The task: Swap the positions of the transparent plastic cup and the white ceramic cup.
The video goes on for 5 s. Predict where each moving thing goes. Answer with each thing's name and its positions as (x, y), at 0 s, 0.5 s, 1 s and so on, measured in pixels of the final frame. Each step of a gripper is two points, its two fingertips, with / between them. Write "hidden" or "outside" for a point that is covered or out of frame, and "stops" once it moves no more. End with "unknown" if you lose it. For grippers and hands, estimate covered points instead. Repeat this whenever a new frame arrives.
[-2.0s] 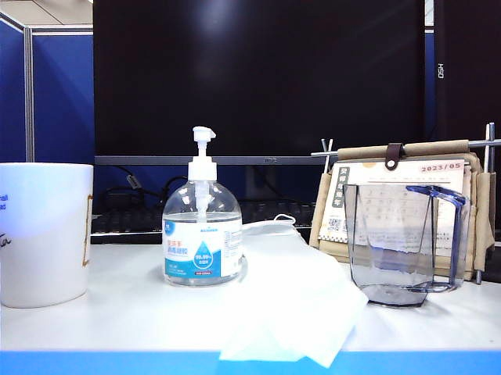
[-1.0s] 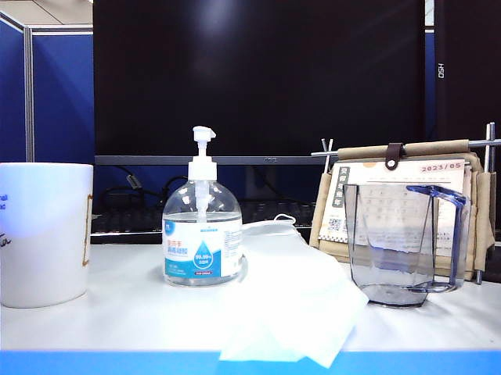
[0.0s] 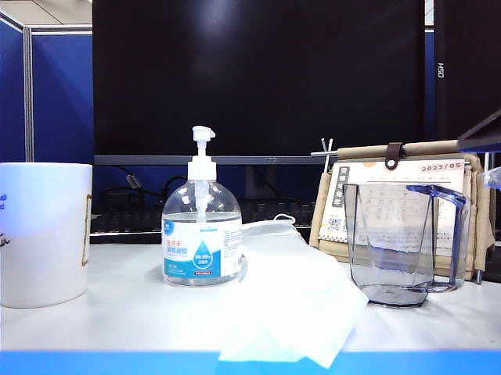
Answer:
white ceramic cup: (42, 234) (42, 234) (42, 234) (42, 234) (44, 234) (47, 234) (68, 208) (81, 161) (77, 140) (63, 155) (64, 155)
robot's left gripper: outside outside outside outside outside/(43, 166) (9, 206)/(54, 189) (34, 207)/(37, 206) (47, 165)/(50, 164) (44, 141)/(47, 140) (28, 155)/(31, 154) (28, 155)/(31, 154)
robot's right gripper: (465, 143)/(496, 180) (464, 157)/(498, 191) (464, 157)/(498, 191) (464, 155)/(498, 189) (460, 153)/(492, 189) (459, 152)/(491, 188) (459, 151)/(491, 188) (459, 153)/(492, 189) (474, 165)/outside (473, 202)/outside (470, 203)/outside

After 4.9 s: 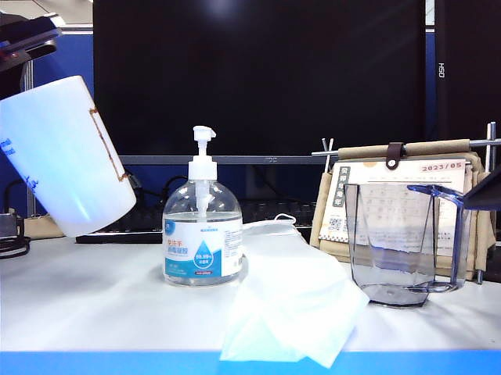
white ceramic cup: (63, 155) (65, 155) (65, 155) (65, 155) (64, 155) (64, 155) (63, 157) (60, 159) (58, 161) (71, 149) (90, 128)
transparent plastic cup: (401, 243) (401, 243) (401, 243) (402, 243) (407, 241) (409, 241) (395, 240) (384, 242) (393, 242) (386, 221) (366, 166)
white tissue: (293, 305) (293, 305) (293, 305) (293, 305) (293, 305) (293, 305) (287, 305) (271, 307) stops
robot's left gripper: (28, 155)/(31, 154) (29, 155)/(32, 154) (30, 155)/(33, 154) (29, 155)/(33, 154) (29, 155)/(32, 154) (29, 155)/(32, 154) (28, 156)/(31, 155) (25, 158)/(28, 157) (21, 159)/(24, 158) (42, 150)/(45, 149) (62, 139)/(65, 138)
robot's right gripper: (470, 203)/outside (464, 207)/outside (448, 211)/(493, 233) (449, 235)/(497, 253) (455, 221)/outside (454, 220)/(492, 230) (432, 227)/(467, 233) (431, 241)/(447, 242) (444, 233)/(449, 233) (431, 218)/(436, 218) (407, 172)/(411, 172)

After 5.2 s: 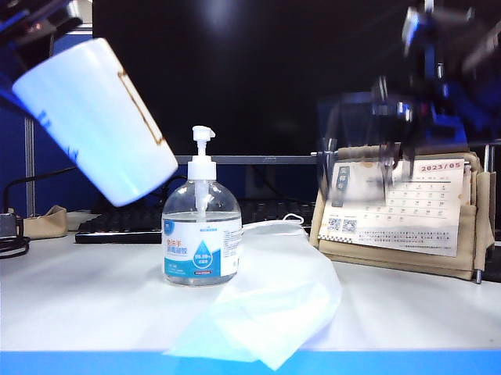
white ceramic cup: (96, 122) (153, 77) (247, 70) (341, 90) (365, 147) (372, 208) (397, 222) (382, 220) (396, 222) (402, 229) (404, 231)
transparent plastic cup: (359, 148) (375, 82) (393, 30) (406, 0) hidden hidden hidden hidden hidden hidden hidden
robot's left gripper: (67, 130)/(70, 128) (122, 56)/(125, 54) (212, 90)/(215, 88) (301, 108)/(304, 106) (340, 141)/(342, 140) (338, 195)/(340, 194) (364, 213)/(367, 212) (358, 192)/(360, 192) (366, 203)/(371, 203) (372, 183)/(391, 179) (332, 146)/(349, 143)
robot's right gripper: (404, 150)/(408, 150) (413, 84)/(417, 84) outside outside outside outside outside outside outside outside outside

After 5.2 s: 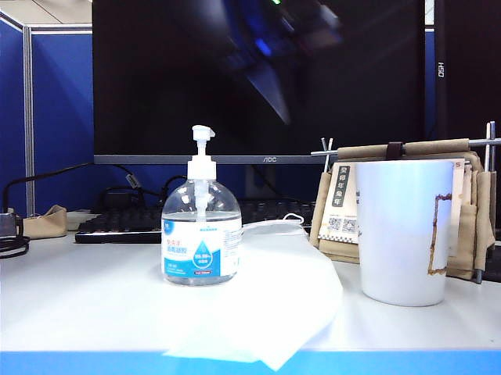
transparent plastic cup: hidden hidden hidden hidden (20, 58) (14, 133) (17, 190) (35, 207) (34, 225) (34, 228) (30, 239)
robot's left gripper: (287, 115)/(304, 113) outside outside stops
robot's right gripper: outside outside outside outside (58, 82)/(63, 84) (78, 154)/(82, 155) (64, 200)/(68, 202) (80, 213)/(84, 214) (81, 228)/(85, 228) (81, 228)/(85, 229) (76, 236)/(96, 239)

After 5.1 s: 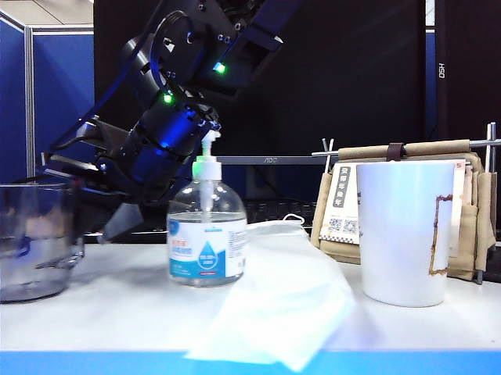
hand sanitizer pump bottle: (207, 223) (210, 223) (215, 223) (221, 223) stops
white tissue: (279, 308) (287, 308) (297, 309) (310, 310) (318, 310) stops
robot's right gripper: (73, 236)/(98, 240) (69, 235)/(100, 240) (76, 241)/(112, 245) (90, 223)/(131, 226) (129, 142)/(133, 143) outside outside outside (486, 118)/(489, 118) outside outside

